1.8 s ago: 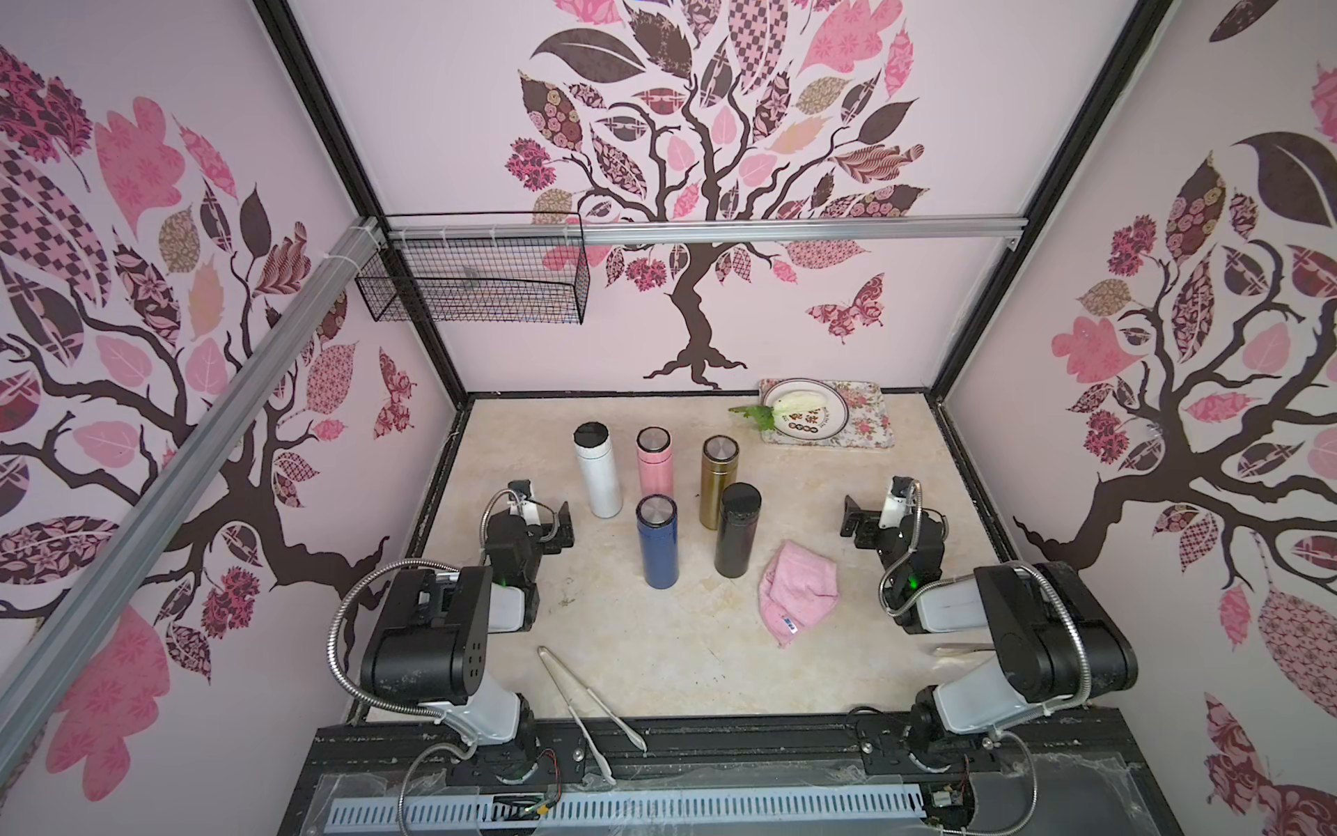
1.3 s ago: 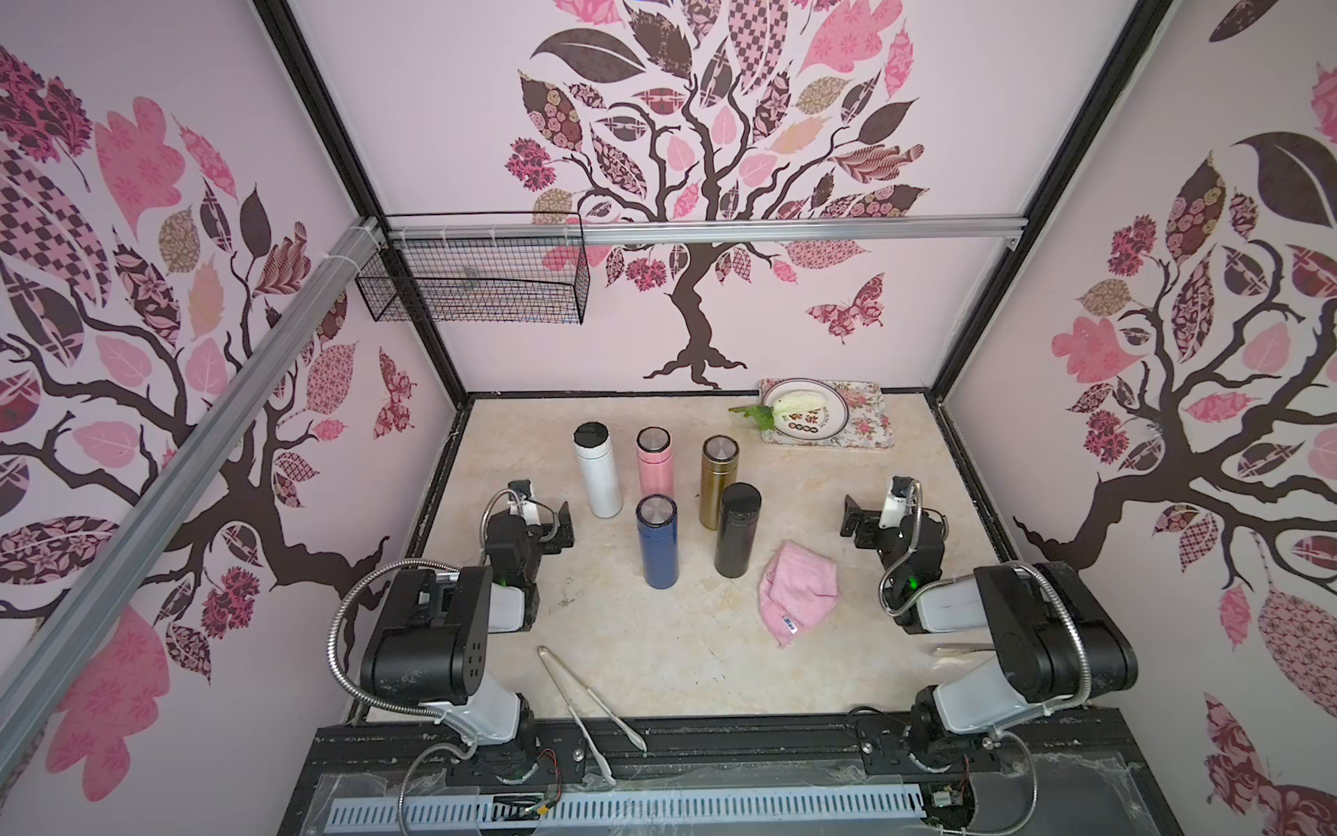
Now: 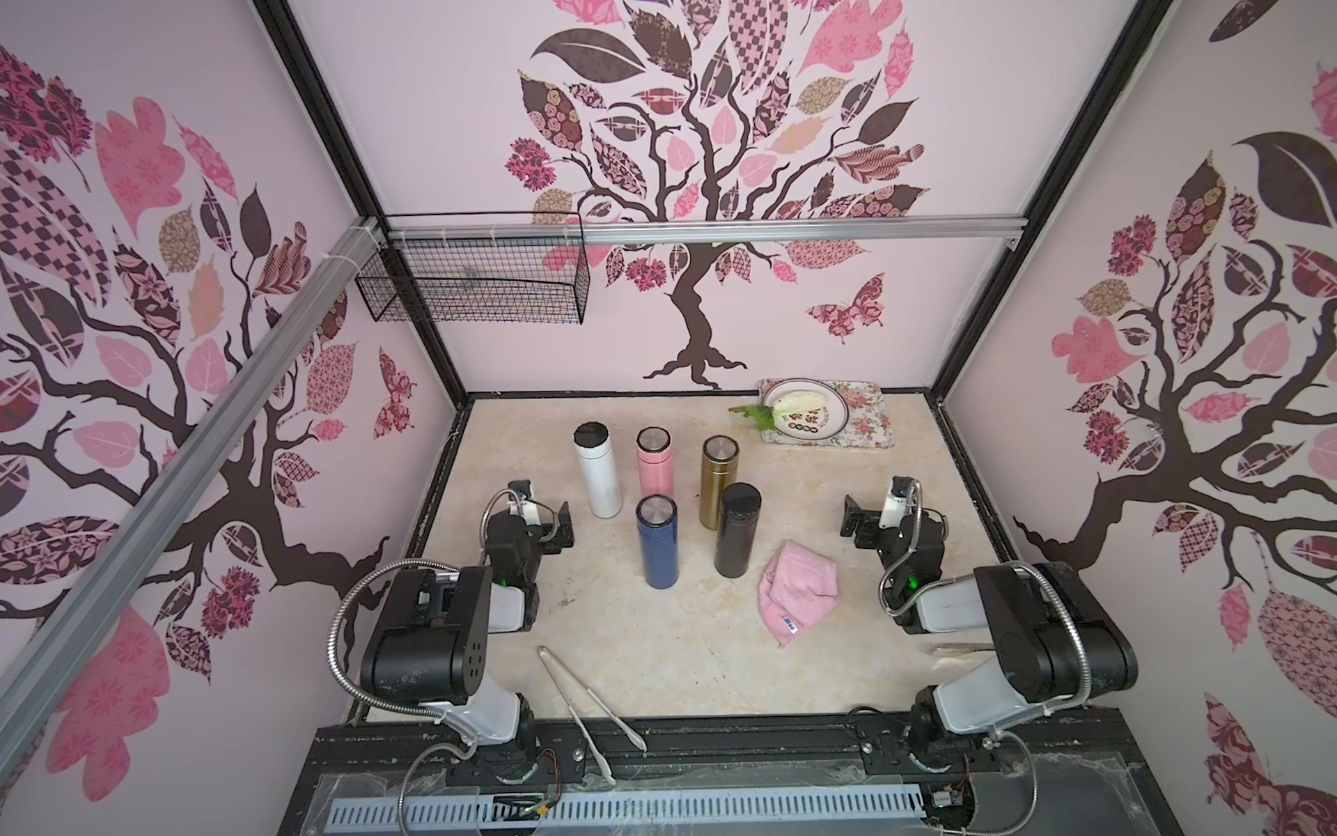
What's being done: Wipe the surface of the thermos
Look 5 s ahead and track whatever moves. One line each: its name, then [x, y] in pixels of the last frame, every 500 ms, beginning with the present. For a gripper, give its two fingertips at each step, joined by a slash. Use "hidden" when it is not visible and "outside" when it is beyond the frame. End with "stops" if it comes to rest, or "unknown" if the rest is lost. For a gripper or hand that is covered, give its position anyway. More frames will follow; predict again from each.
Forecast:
left gripper: [564, 504]/[535, 504] [564, 504]/[535, 504] [564, 504]/[535, 504] [564, 504]/[535, 504] [560, 497]/[531, 497] [534, 482]/[508, 487] [545, 493]/[524, 500] [559, 505]/[539, 511] [567, 513]/[545, 516] stops
right gripper: [848, 497]/[877, 500] [848, 497]/[877, 500] [848, 497]/[877, 500] [850, 495]/[879, 497] [879, 462]/[902, 474] [860, 504]/[882, 497] [843, 518]/[865, 504] [818, 540]/[835, 520] [789, 572]/[797, 543] [773, 595]/[776, 561] [782, 599]/[784, 568]

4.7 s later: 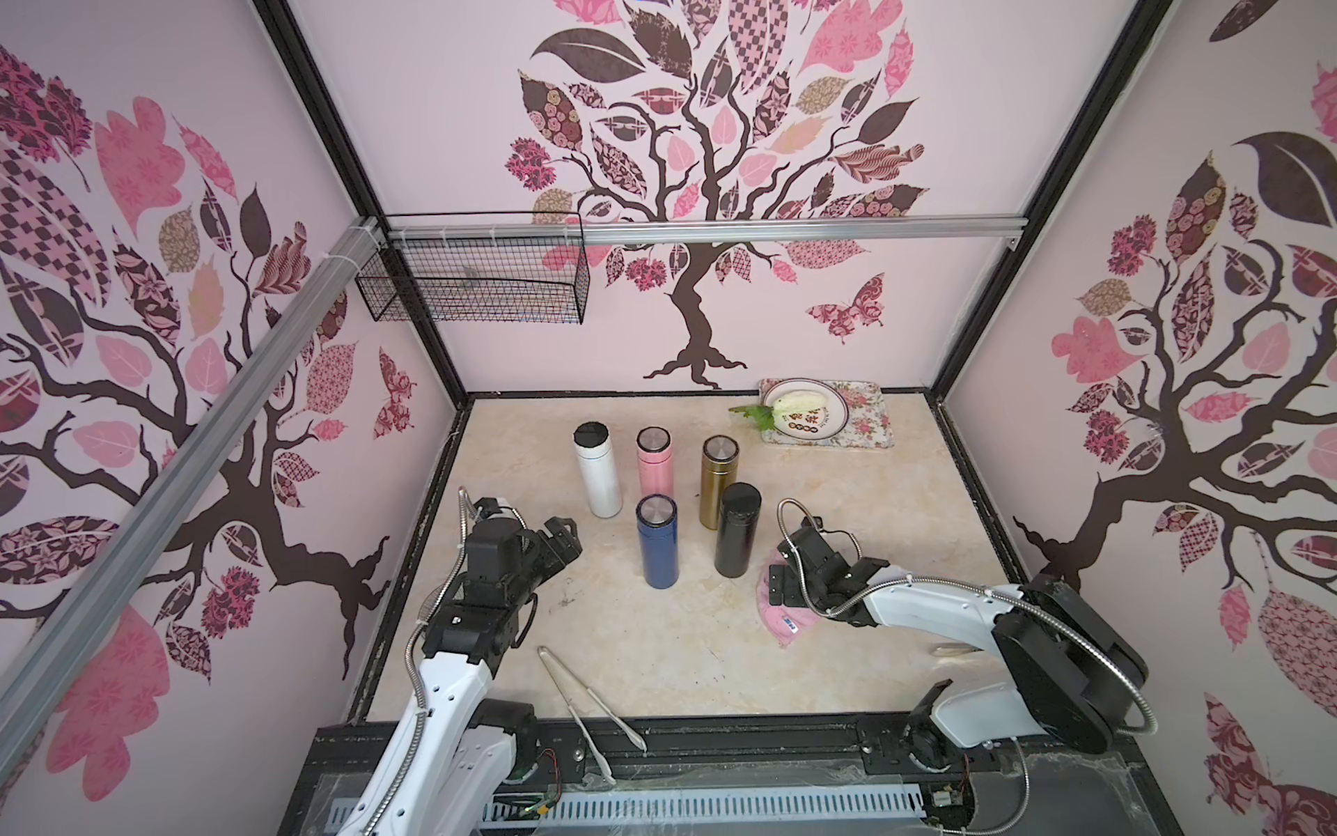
pink cloth: [796, 591] [796, 591] [804, 602] [803, 579] [808, 581] [808, 582] [807, 586] [805, 587] [801, 589] [783, 578] [768, 568]
left gripper: [572, 520]/[549, 520] [575, 520]/[552, 520] [568, 485]/[539, 489] [658, 485]/[651, 454] [730, 508]/[729, 474] [754, 525]/[752, 491] [763, 530]/[738, 502] [761, 533]/[725, 512] [759, 531]/[721, 517] [757, 524]/[722, 514] [757, 516]/[723, 511]
right gripper: [771, 602]/[773, 566] [790, 598]/[792, 568] [800, 602]/[806, 577] [804, 577]/[806, 563] [810, 579]/[812, 564] [808, 580]/[810, 565] [808, 584]/[809, 571] [807, 585]/[807, 573] [805, 587]/[803, 574] [785, 575]/[783, 563] [768, 564]/[766, 554]

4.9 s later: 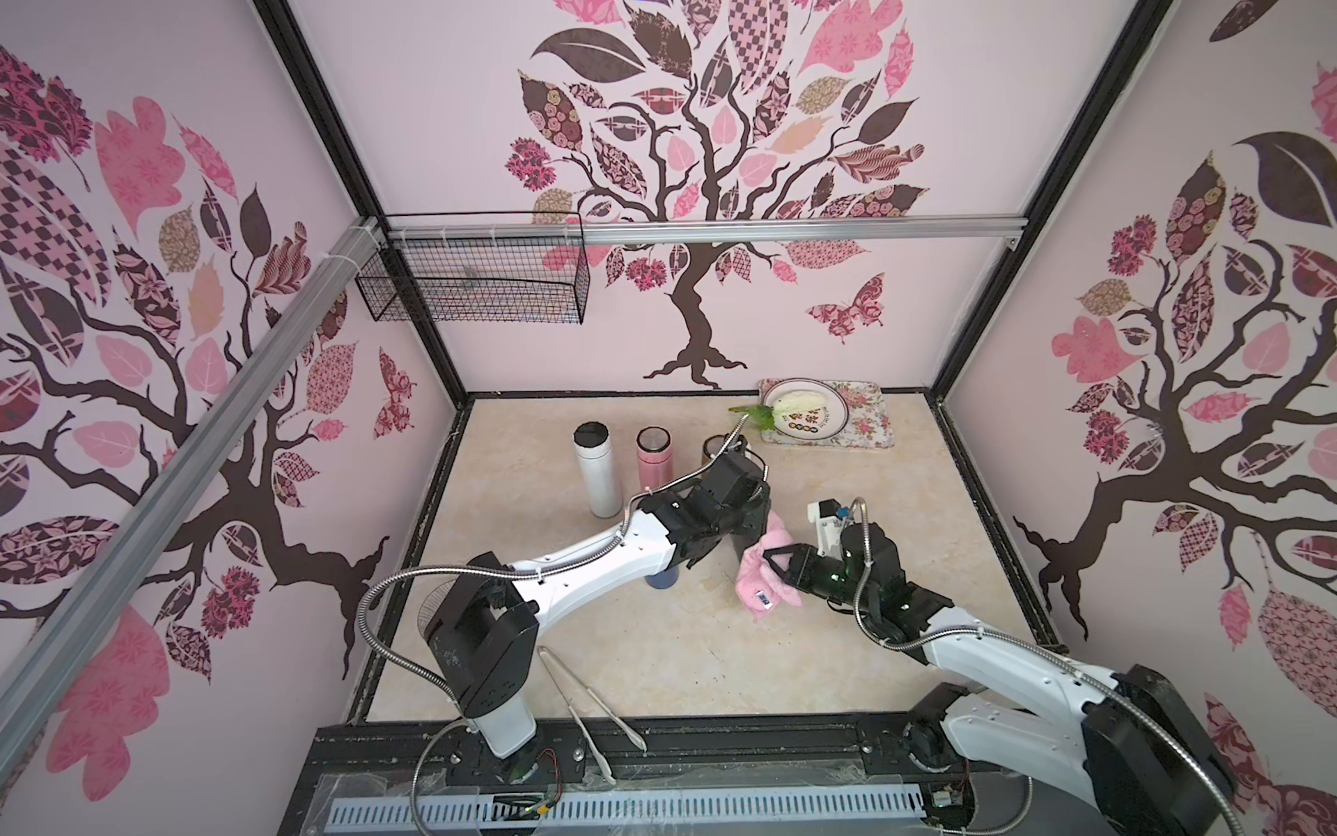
black thermos: [742, 527] [746, 529] [746, 529] [760, 552] [750, 543] [747, 544] [746, 546] [745, 544] [744, 538] stops
pink cloth: [767, 566] [773, 575] [771, 552] [796, 591] [782, 562] [780, 570] [781, 587] [777, 594] [770, 595] [750, 588] [735, 585]
left gripper: [756, 516]/[723, 510] [758, 514]/[725, 514] [758, 514]/[725, 514] [767, 527]/[735, 535] [761, 523]/[728, 530] [760, 524]/[726, 530] [760, 526]/[725, 530] [761, 525]/[725, 528] stops
right gripper: [767, 562]/[765, 552] [773, 573]/[771, 562] [769, 545]/[767, 535] [796, 589]/[794, 579] [777, 558]/[775, 548] [774, 565]/[772, 555] [776, 583]/[774, 572] [773, 590]/[771, 580] [766, 591]/[764, 581] [746, 577]/[744, 567] [731, 571]/[729, 561]

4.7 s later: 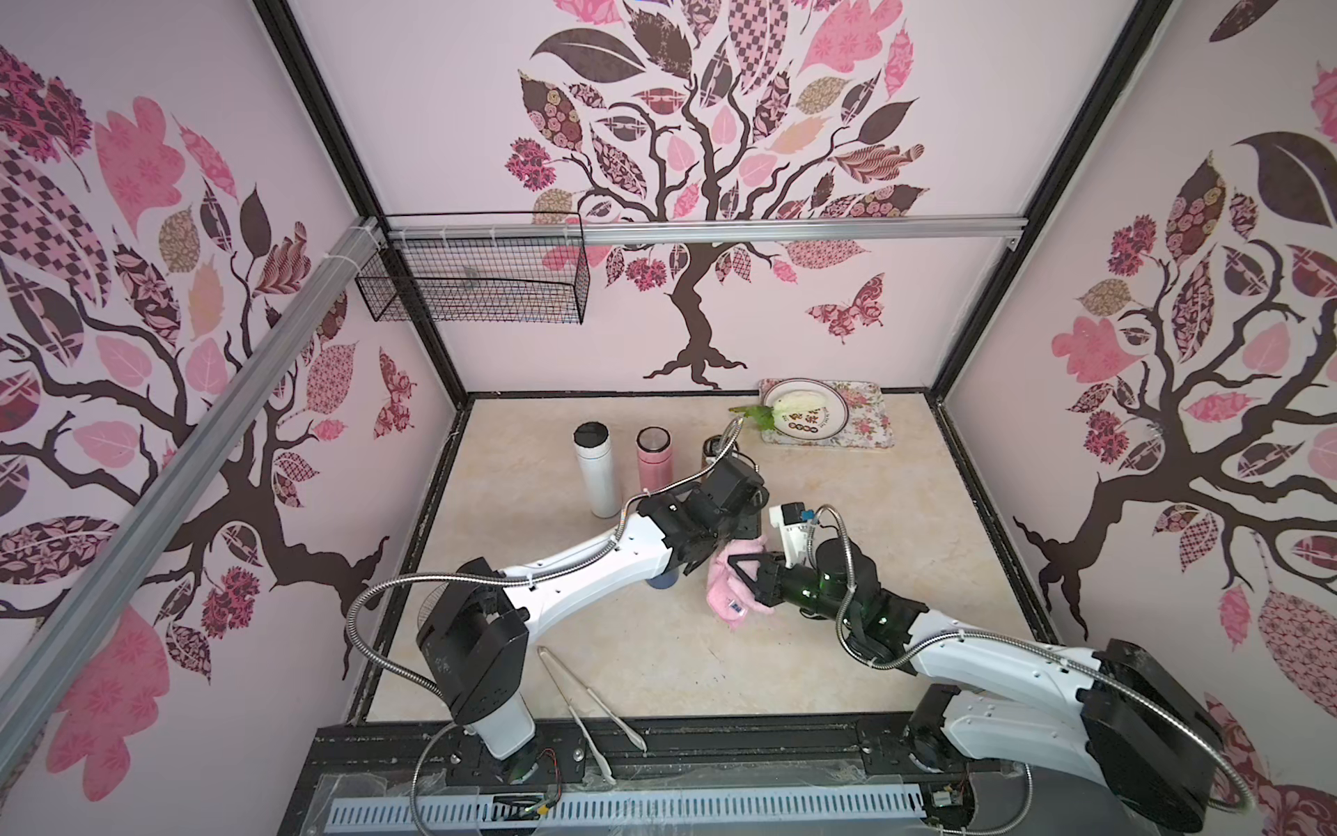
black thermos: [742, 533] [742, 533] [743, 533] [742, 543] [747, 571] [750, 573] [750, 574] [750, 575] [752, 575] [758, 562] [759, 556]
pink cloth: [735, 581] [735, 587] [753, 586] [778, 575] [787, 526] [784, 531] [783, 587] [783, 550] [787, 590] [769, 598] [768, 592]
left gripper: [760, 518]/[723, 518] [760, 518]/[723, 518] [760, 518]/[725, 520] [759, 523]/[723, 527] [765, 548]/[730, 545] [770, 556]/[735, 545] [773, 558]/[735, 545] [773, 560]/[735, 548] [777, 558]/[739, 546] [777, 545]/[742, 539] [779, 540]/[743, 533]
right gripper: [731, 566]/[729, 556] [731, 575]/[729, 564] [749, 573]/[746, 563] [769, 569]/[767, 559] [776, 525]/[774, 515] [777, 534]/[772, 522] [777, 579]/[773, 568] [777, 541]/[771, 527] [781, 574]/[776, 562] [767, 598]/[765, 587] [764, 590]/[762, 579]

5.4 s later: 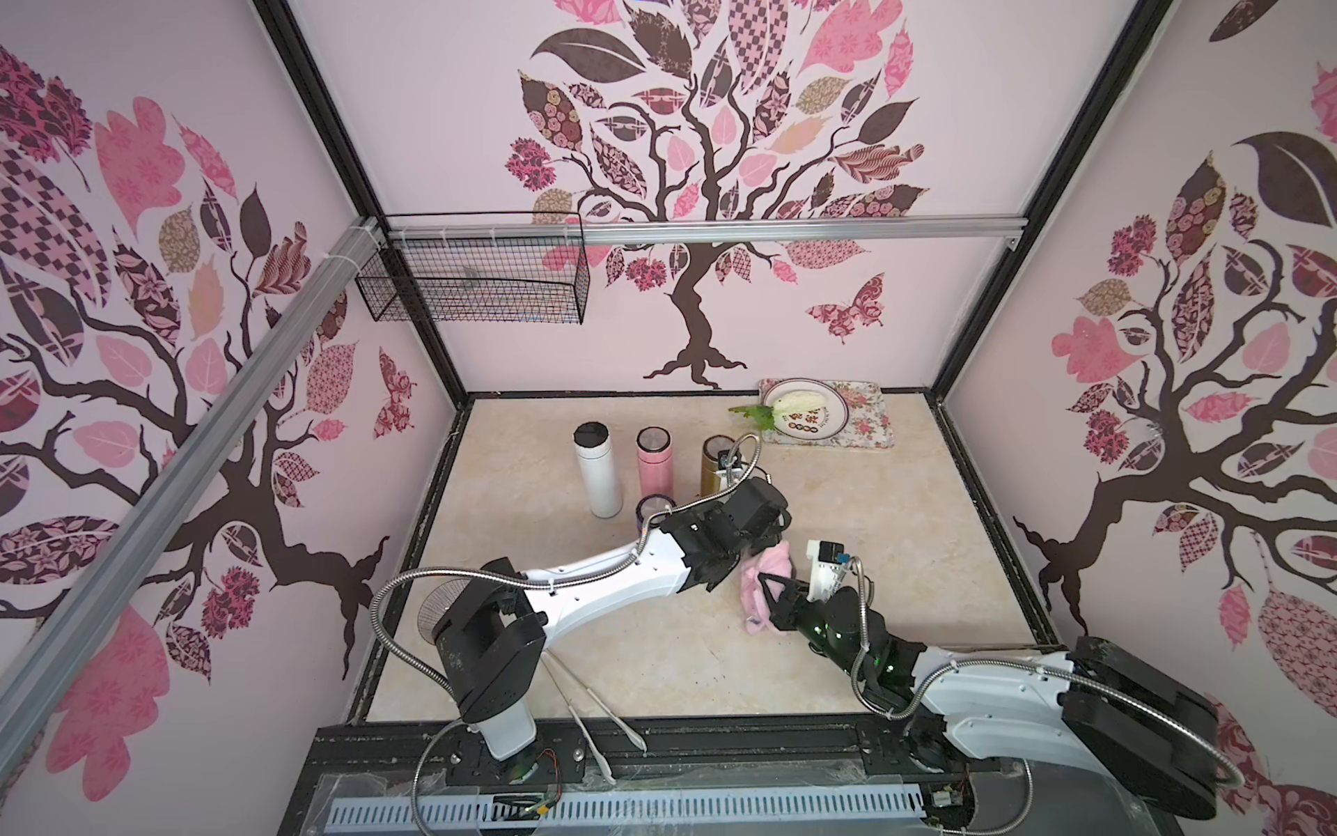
pink cloth: [767, 587] [800, 585] [797, 578] [793, 571] [790, 564] [795, 566] [802, 585] [804, 572] [804, 522] [785, 500] [806, 522]
left gripper: [781, 535]/[744, 529] [785, 539]/[748, 533] [785, 547]/[748, 537] [784, 555]/[748, 541] [783, 562]/[748, 545] [786, 561]/[750, 544] stops
right gripper: [762, 583]/[760, 573] [794, 581]/[794, 571] [790, 573]/[790, 562] [786, 566]/[786, 552] [781, 558]/[781, 543] [788, 560]/[786, 547] [794, 573]/[791, 562] [796, 564]/[793, 553] [796, 529]/[796, 516] [785, 508]/[785, 493] [796, 526]/[796, 514]

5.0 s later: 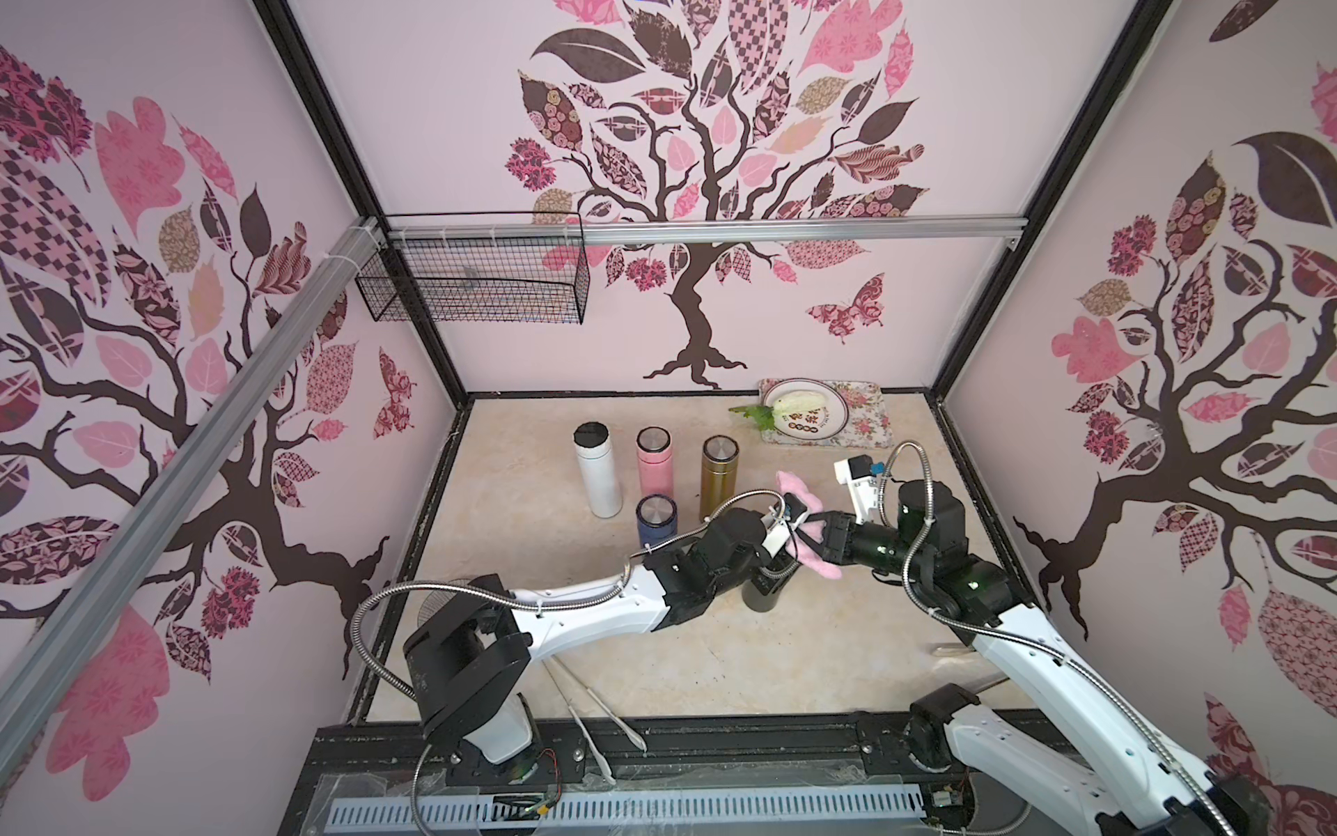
black thermos: [771, 568] [773, 568] [775, 563] [775, 560] [774, 560] [765, 566] [767, 549] [773, 529] [779, 511] stops
pink cloth: [808, 525] [790, 508] [799, 511] [797, 500] [814, 528] [815, 565] [816, 570] [816, 575] [815, 585] [801, 589] [819, 583]
left gripper: [796, 560]/[762, 541] [800, 558]/[764, 539] [801, 554]/[766, 535] [801, 550]/[766, 532] [799, 548]/[762, 532] [787, 541]/[751, 531] [763, 533]/[768, 506] [757, 521]/[778, 488] [758, 509]/[781, 475] stops
right gripper: [798, 529]/[798, 516] [788, 512]/[788, 498] [794, 516]/[794, 501] [792, 507]/[792, 492] [806, 535]/[806, 522] [811, 565]/[810, 554] [810, 568]/[807, 557] [810, 572]/[807, 561] [810, 578]/[808, 568] [803, 575]/[801, 565] [815, 575]/[813, 564]

